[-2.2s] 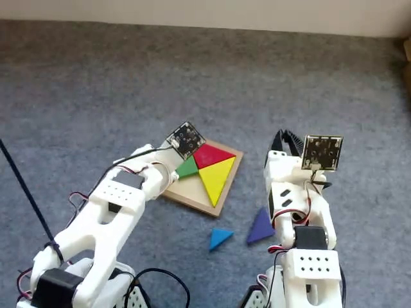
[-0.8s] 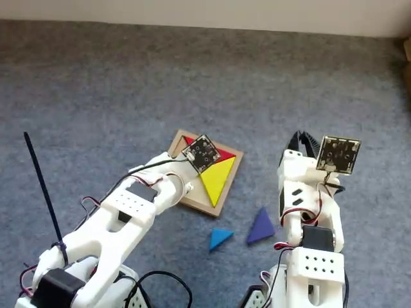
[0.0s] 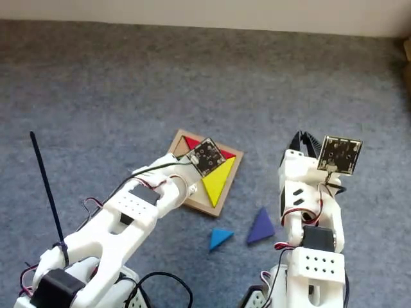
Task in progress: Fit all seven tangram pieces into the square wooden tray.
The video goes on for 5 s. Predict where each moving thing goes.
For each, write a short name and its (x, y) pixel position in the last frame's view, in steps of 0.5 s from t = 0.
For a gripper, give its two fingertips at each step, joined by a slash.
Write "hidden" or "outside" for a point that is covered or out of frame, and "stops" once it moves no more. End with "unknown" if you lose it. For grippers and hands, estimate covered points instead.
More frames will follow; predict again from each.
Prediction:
orange parallelogram piece: hidden hidden (184, 175) (184, 175) (187, 176) (190, 178) (191, 182) (192, 186) (192, 187) (190, 186) (188, 185)
left gripper: (183, 175)/(188, 179) (181, 173)/(192, 180) (173, 164)/(196, 172) (149, 155)/(174, 158) (157, 161)/(180, 167) (164, 170)/(186, 178) (162, 176)/(183, 187) (161, 183)/(180, 195) (159, 183)/(178, 196) (156, 180)/(175, 191) (154, 176)/(173, 185)

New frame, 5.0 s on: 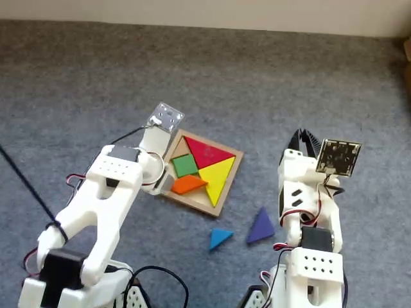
orange parallelogram piece: (188, 185) (188, 185) (188, 185) (187, 186) (191, 190) (195, 194) stops
left gripper: (154, 176)/(173, 185) (164, 169)/(184, 174) (179, 171)/(198, 181) (170, 161)/(191, 167) (174, 170)/(194, 178) (180, 175)/(198, 184) (182, 175)/(202, 184) (163, 166)/(187, 171) (130, 153)/(159, 151) (113, 147)/(142, 142) (96, 148)/(125, 138)
right gripper: (299, 129)/(304, 130) (299, 129)/(304, 130) (299, 129)/(304, 130) (299, 129)/(304, 130) (299, 129)/(304, 130) (299, 129)/(304, 130) (299, 129)/(304, 130) (292, 134)/(298, 134) (268, 151)/(276, 149) (237, 188)/(249, 182) (220, 213)/(235, 203)

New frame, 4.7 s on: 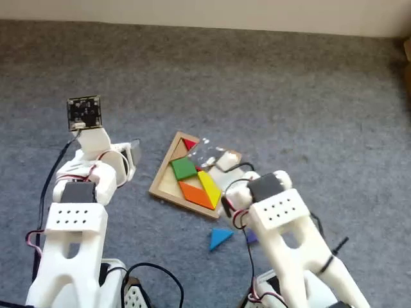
small blue triangle piece: (219, 237) (219, 237) (219, 237) hidden hidden (225, 242) (227, 241) (229, 241) hidden hidden hidden
left gripper: (109, 148)/(139, 141) (87, 148)/(116, 136) (67, 170)/(93, 155) stops
right gripper: (230, 203)/(243, 196) (213, 220)/(230, 208) (211, 224)/(229, 211) (211, 237)/(229, 223) (213, 242)/(230, 229) (219, 240)/(235, 227) (228, 231)/(244, 218) (233, 239)/(242, 221) (229, 249)/(234, 229) (227, 254)/(231, 234) (227, 255)/(230, 236)

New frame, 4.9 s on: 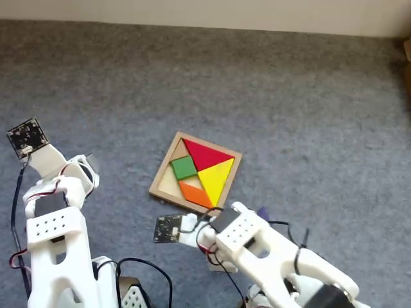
right gripper: (227, 255)/(231, 236) (227, 252)/(230, 234) (227, 248)/(230, 234) (226, 243)/(230, 227) (226, 237)/(231, 220) (230, 245)/(235, 230) (231, 247)/(235, 233) (232, 243)/(236, 229) (234, 234)/(236, 220) (217, 202)/(222, 189) (196, 198)/(200, 185)

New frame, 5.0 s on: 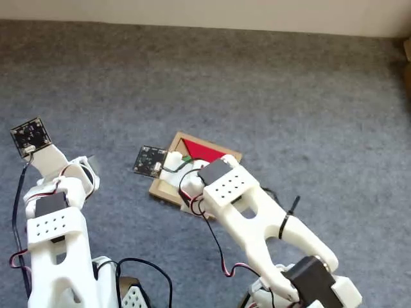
right gripper: (196, 198)/(200, 185) (196, 195)/(200, 183) (196, 193)/(201, 181) (196, 190)/(201, 178) (194, 187)/(202, 175) (207, 180)/(218, 170) (224, 172)/(237, 164) (215, 178)/(227, 170) (207, 188)/(218, 180) (229, 195)/(243, 190) (252, 201)/(269, 200)

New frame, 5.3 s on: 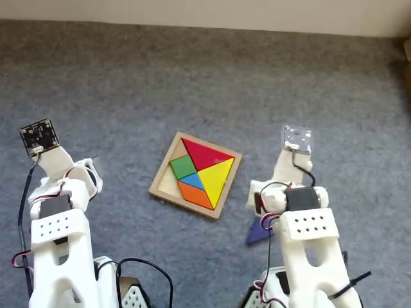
purple triangle piece: (261, 228) (261, 228) (261, 228) (261, 228) (261, 228) (259, 226) (256, 217) (253, 207) (243, 195) (222, 182) hidden
right gripper: (265, 205)/(284, 207) (263, 221)/(284, 223) (250, 227)/(273, 227) (248, 225)/(272, 225) (246, 230)/(269, 232) (248, 227)/(267, 230) (246, 218)/(265, 219) (244, 208)/(263, 208) (236, 197)/(254, 195) (208, 190)/(221, 179) (195, 195)/(204, 180)

